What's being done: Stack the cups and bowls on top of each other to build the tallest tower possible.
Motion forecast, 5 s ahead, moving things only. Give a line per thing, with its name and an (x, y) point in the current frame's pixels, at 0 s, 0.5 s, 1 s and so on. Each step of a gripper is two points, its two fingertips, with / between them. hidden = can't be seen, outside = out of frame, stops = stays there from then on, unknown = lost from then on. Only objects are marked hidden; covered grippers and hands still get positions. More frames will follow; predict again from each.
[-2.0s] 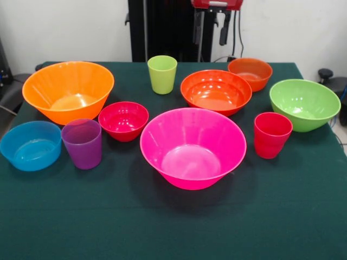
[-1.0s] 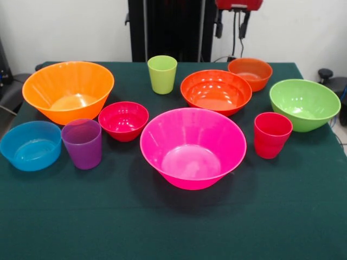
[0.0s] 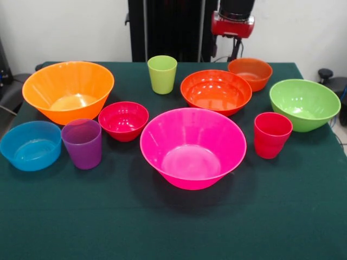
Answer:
gripper: (232, 59)/(217, 57) (229, 58)/(214, 56) (230, 57)/(216, 55) (235, 59)/(221, 57) (233, 61)/(220, 59) (231, 62)/(218, 59) (234, 59)/(221, 57) (238, 59)/(224, 57) (242, 56)/(227, 54) (243, 47)/(228, 45) (243, 47)/(227, 45)

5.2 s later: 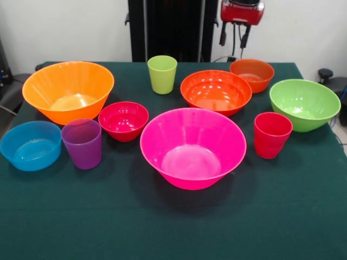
small orange bowl: (252, 75) (252, 75) (252, 75) (252, 75) (252, 75) (251, 74) (243, 66) (240, 62) (240, 63) (242, 63) (245, 63)
gripper: (242, 48)/(226, 45) (238, 49)/(223, 47) (238, 51)/(223, 49) (240, 60)/(225, 57) (239, 68)/(224, 65) (235, 72)/(221, 69) (233, 75)/(219, 72) (233, 75)/(219, 73) (233, 75)/(219, 73) (235, 77)/(221, 74) (239, 78)/(225, 77)

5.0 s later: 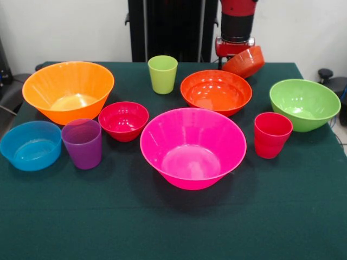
small orange bowl: (245, 63) (247, 63) (251, 64) (256, 68) (266, 80) (268, 78) (269, 75) (269, 56) (262, 33) (251, 53) (240, 81)
gripper: (239, 78)/(225, 77) (240, 78)/(227, 77) (244, 79)/(231, 78) (246, 79)/(235, 78) (247, 77)/(247, 77) (249, 75)/(249, 75) (250, 74)/(250, 74) (246, 49)/(246, 49) (236, 27)/(236, 27) (225, 51)/(225, 51) (211, 78)/(211, 78)

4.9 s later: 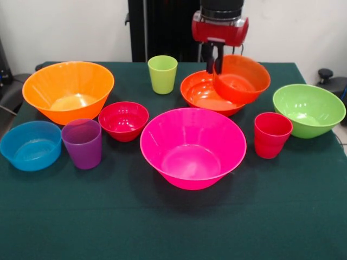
small orange bowl: (241, 80) (235, 86) (237, 85) (232, 89) (210, 109) (196, 128) (192, 138) (190, 147) stops
gripper: (216, 73)/(216, 73) (208, 81)/(208, 81) (208, 80)/(208, 80) (205, 81)/(205, 81) (182, 105)/(182, 105) (171, 123)/(171, 123) (170, 128)/(168, 128) (181, 134)/(163, 130) (188, 137)/(169, 133) (190, 131)/(171, 128) (211, 107)/(189, 104)

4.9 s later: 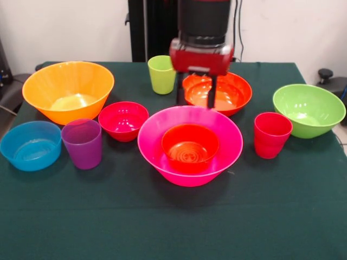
gripper: (208, 108)/(186, 105) (239, 97)/(216, 95) (247, 94)/(225, 92) (239, 102)/(218, 99) (236, 113)/(217, 111) (232, 114)/(213, 111) (236, 108)/(216, 105) (245, 100)/(225, 96) (250, 92)/(231, 88) (249, 87)/(230, 84) (247, 88)/(229, 85)

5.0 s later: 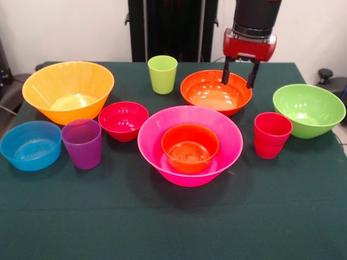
green bowl: (309, 110) (309, 110) (309, 110) (309, 110) (309, 110) (309, 110) (309, 110) (309, 110) (308, 110) (305, 107) (300, 103)
gripper: (248, 88)/(229, 85) (244, 94)/(227, 91) (242, 97)/(225, 94) (248, 96)/(231, 93) (266, 90)/(248, 87) (279, 86)/(260, 82) (290, 84)/(272, 81) (293, 85)/(275, 82) (289, 89)/(271, 85) (280, 94)/(263, 90) (275, 97)/(259, 93)

